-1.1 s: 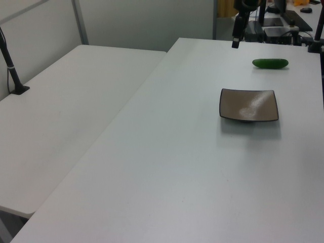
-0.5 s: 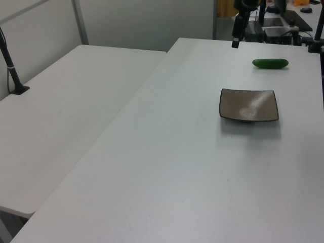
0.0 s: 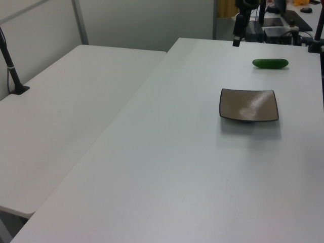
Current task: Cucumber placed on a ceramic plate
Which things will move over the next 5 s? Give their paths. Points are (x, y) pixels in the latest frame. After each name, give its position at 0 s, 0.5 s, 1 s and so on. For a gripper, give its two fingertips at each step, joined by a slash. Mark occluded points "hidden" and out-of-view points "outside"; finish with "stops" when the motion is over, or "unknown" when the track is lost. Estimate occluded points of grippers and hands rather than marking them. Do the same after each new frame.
green cucumber: (270, 63) (270, 63) (270, 63) (270, 63) (270, 63) (270, 63) (270, 63) (270, 63) (270, 64) (270, 63) (268, 47)
gripper: (241, 39)/(236, 47) (252, 36)/(252, 44) (258, 30)/(259, 37) (266, 18)/(264, 27) (271, 33)/(268, 42) (270, 46)/(267, 56) (271, 53)/(269, 64) (273, 60)/(271, 70) (273, 63)/(272, 70) (272, 64)/(271, 68) (270, 47)/(269, 52)

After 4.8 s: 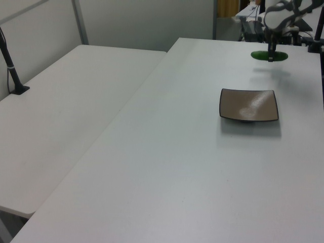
green cucumber: (269, 56) (266, 35) (259, 36) (255, 51) (253, 81) (249, 100) (248, 107) stops
gripper: (272, 57)/(271, 62) (268, 36)/(268, 41) (262, 33)/(264, 36) (255, 51)/(256, 55) (254, 83)/(256, 87) (250, 105)/(251, 110) (249, 101)/(250, 111) (248, 75)/(250, 85) (253, 43)/(254, 52) (259, 36)/(257, 44) (247, 29)/(243, 37)

